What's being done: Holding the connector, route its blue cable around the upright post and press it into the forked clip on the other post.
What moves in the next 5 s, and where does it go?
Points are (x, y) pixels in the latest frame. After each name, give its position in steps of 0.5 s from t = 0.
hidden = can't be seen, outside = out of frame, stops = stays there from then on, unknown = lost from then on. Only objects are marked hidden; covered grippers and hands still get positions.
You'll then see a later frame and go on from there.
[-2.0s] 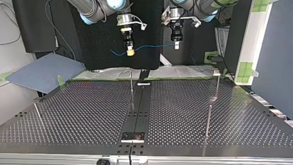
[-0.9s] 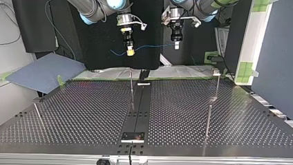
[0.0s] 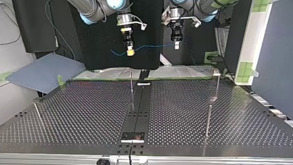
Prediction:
thin blue cable: (157, 46) (157, 46) (157, 46) (157, 46) (157, 46) (157, 45) (157, 45) (157, 45) (157, 46) (157, 51) (156, 57)
robot's left gripper: (176, 48) (176, 48) (176, 48) (176, 48) (176, 48) (176, 48) (176, 48) (172, 49) (175, 48) (176, 50) (177, 57)
robot's right gripper: (131, 52) (131, 52) (131, 52) (131, 52) (131, 52) (133, 49) (133, 49) (133, 49) (132, 50) (129, 58) (128, 66)

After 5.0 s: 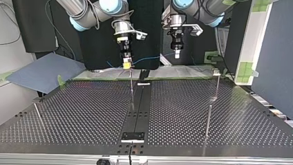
thin blue cable: (156, 57) (159, 66) (165, 72) (169, 80) (173, 90) (175, 99) (177, 106) (177, 108) (175, 110) (174, 107) (173, 104)
robot's left gripper: (177, 57) (184, 64) (195, 71) (211, 81) (224, 93) (234, 107) (237, 113) (228, 117) (225, 119) (219, 118) (210, 114)
robot's right gripper: (128, 66) (129, 76) (130, 81) (133, 89) (137, 98) (141, 104) (145, 111) (146, 112) (145, 112) (143, 108) (144, 101)

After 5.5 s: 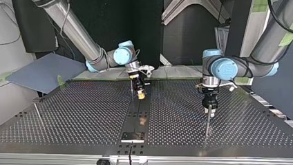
thin blue cable: (172, 100) (170, 95) (168, 91) (166, 89) (164, 87) (163, 85) (163, 83) (163, 82) (162, 79) stops
robot's left gripper: (210, 114) (210, 113) (210, 113) (211, 113) (212, 113) (212, 113) (212, 113) (213, 113) (213, 112) (214, 111) (213, 108)
robot's right gripper: (142, 94) (142, 83) (143, 72) (139, 63) (129, 61) (125, 60) (124, 55) (121, 56) (116, 56) (111, 61) (112, 61)

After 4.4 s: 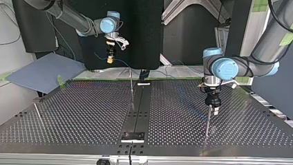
robot's left gripper: (214, 112) (213, 109) (214, 106) (218, 104) (226, 94) (228, 94) (241, 102) (234, 90) (217, 80) (218, 73) (227, 72)

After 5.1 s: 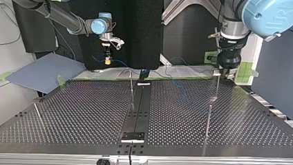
robot's left gripper: (227, 72) (218, 76) (201, 81) (184, 82) (172, 81) (180, 88) (183, 94) (184, 94) (185, 94) (184, 94) (183, 99)

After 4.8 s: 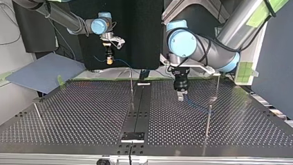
thin blue cable: (160, 76) (159, 78) (158, 80) (158, 81) (159, 80) (159, 80) (159, 79) (160, 78) (162, 75) (163, 72) (165, 69)
robot's left gripper: (183, 96) (186, 104) (193, 115) (188, 117) (183, 104) (181, 99) (175, 91) (171, 83) (168, 78) (164, 73) (161, 69)
robot's right gripper: (111, 61) (111, 61) (111, 61) (111, 61) (111, 61) (111, 61) (111, 61) (112, 61) (115, 60) (119, 60) (122, 59)

